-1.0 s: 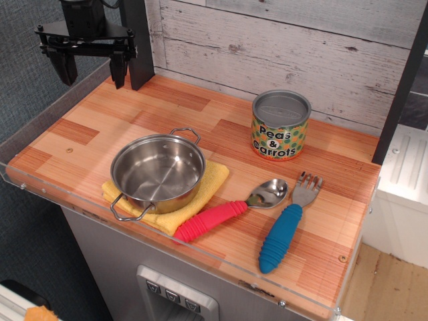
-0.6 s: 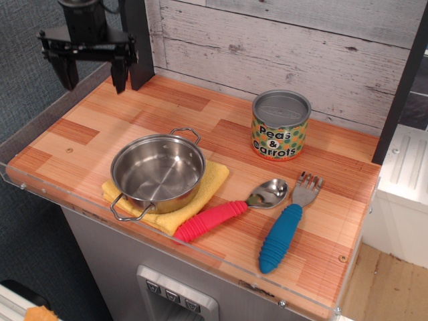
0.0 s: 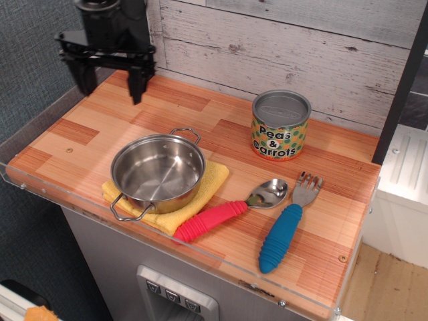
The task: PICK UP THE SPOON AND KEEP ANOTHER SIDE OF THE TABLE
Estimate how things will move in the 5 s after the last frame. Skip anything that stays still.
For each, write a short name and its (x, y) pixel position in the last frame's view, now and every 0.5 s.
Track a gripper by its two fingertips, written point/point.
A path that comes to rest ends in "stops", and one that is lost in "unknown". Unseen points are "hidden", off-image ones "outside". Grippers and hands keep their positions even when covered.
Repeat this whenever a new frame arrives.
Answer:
spoon with red handle: (230, 211) (230, 211) (230, 211) (230, 211) (230, 211) (230, 211) (230, 211) (225, 201) (221, 185) (167, 151) (113, 117)
black robot gripper: (88, 94)/(136, 103) (135, 105)/(179, 125) (187, 149)/(223, 183) (206, 164)/(237, 203) (215, 183)/(244, 223) (215, 197)/(242, 234) (217, 207)/(231, 226) (211, 198)/(227, 216) (207, 183)/(225, 199) (155, 148)/(175, 162) (103, 114)/(124, 125)

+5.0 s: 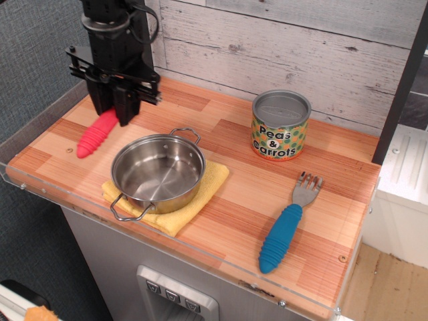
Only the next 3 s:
spoon with red handle: (113, 117) (109, 118) (108, 130) (99, 142) (93, 141) stops
black robot gripper: (103, 114)/(124, 125) (99, 119)/(117, 129) (97, 130)/(113, 140) (88, 142)/(104, 152) (81, 140)/(96, 152) (76, 139)/(100, 153) (71, 130)/(104, 147)

